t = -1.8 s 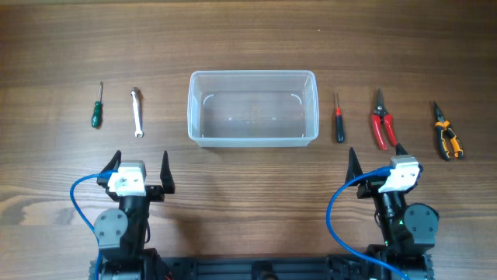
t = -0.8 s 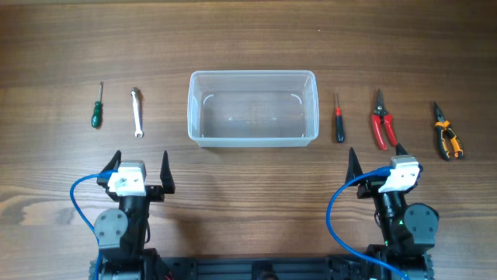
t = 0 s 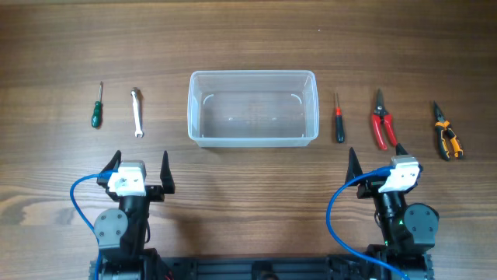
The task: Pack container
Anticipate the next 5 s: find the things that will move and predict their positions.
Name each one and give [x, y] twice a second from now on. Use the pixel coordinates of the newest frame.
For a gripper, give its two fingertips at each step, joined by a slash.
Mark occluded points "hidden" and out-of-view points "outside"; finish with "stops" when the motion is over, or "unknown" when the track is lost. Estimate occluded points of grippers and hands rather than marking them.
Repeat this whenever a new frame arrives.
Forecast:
robot's right gripper: [352, 149]/[394, 145] [352, 149]/[394, 145] [352, 149]/[394, 145] [352, 149]/[394, 145] [353, 148]/[394, 146] [351, 149]/[388, 149] [383, 124]/[426, 131] [393, 115]/[429, 123] [413, 110]/[452, 115] [410, 118]/[448, 119] [417, 134]/[456, 135]

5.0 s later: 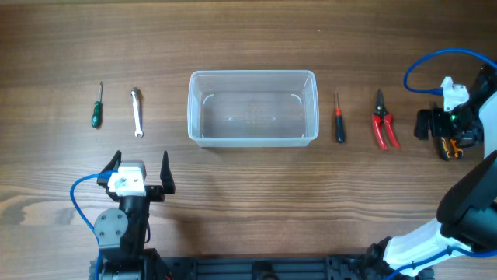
robot's right gripper: [417, 134]/[456, 135] [421, 135]/[460, 134] [419, 139]/[457, 139] [413, 144]/[449, 143] [411, 145]/[446, 145] [413, 144]/[444, 144] [420, 138]/[441, 139] [424, 138]/[437, 139] stops

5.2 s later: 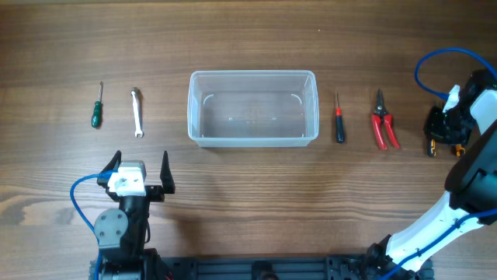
orange and black pliers: [443, 131] [453, 120] [414, 76] [311, 69] [256, 87] [243, 100] [242, 109] [241, 109] [240, 109] [241, 112] [241, 115]
robot's right gripper: [429, 137]/[433, 138] [435, 131]/[438, 132] [410, 69]/[414, 68] [287, 92]/[289, 89] [257, 105]/[259, 102] [253, 114]/[254, 111] [250, 120]/[252, 118] [248, 119]/[249, 117] [247, 119]/[248, 116] [245, 115]/[246, 113] [247, 126]/[250, 120]

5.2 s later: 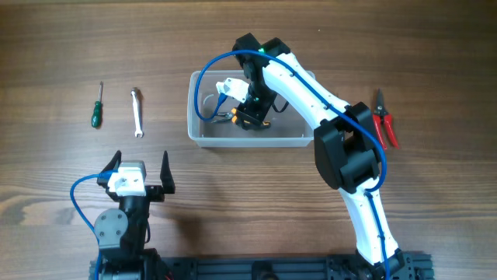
robot's right gripper: [245, 128]/[251, 117] [240, 115]/[258, 89] [317, 56]/[357, 36] [376, 74]/[422, 71] [394, 93]/[435, 93] [382, 117]/[418, 112] [394, 121]/[431, 116] [394, 129]/[430, 124] [390, 133]/[423, 125] [389, 132]/[422, 124] [387, 134]/[419, 126]

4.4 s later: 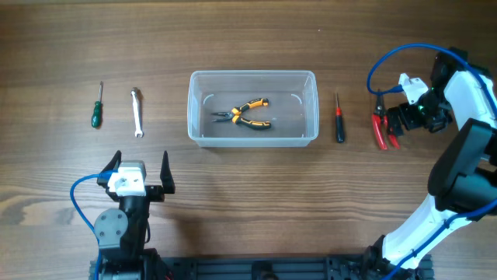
red-handled snips: [383, 122] [383, 122] [383, 122] [383, 122] [383, 122] [383, 122] [384, 122] [388, 117] [381, 96] [327, 76] [295, 79]
robot's right gripper: [389, 132]/[422, 124] [386, 135]/[419, 127] [386, 134]/[418, 126] [384, 135]/[416, 127] [386, 133]/[415, 125] [379, 129]/[401, 121] [386, 126]/[394, 123] [388, 124]/[391, 123] [398, 90]/[401, 89] [345, 62]/[348, 60] [276, 83]/[277, 80]

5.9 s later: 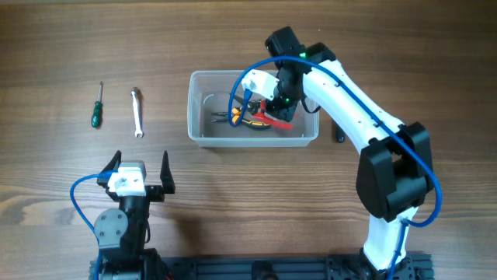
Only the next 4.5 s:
robot's right gripper: [271, 113]/[272, 110] [268, 115]/[270, 110] [258, 108]/[276, 82] [318, 61]/[357, 42] [353, 56]/[398, 50] [346, 90]/[384, 88] [337, 119]/[372, 116] [335, 124]/[369, 122] [334, 127]/[365, 124] [331, 126]/[362, 123]

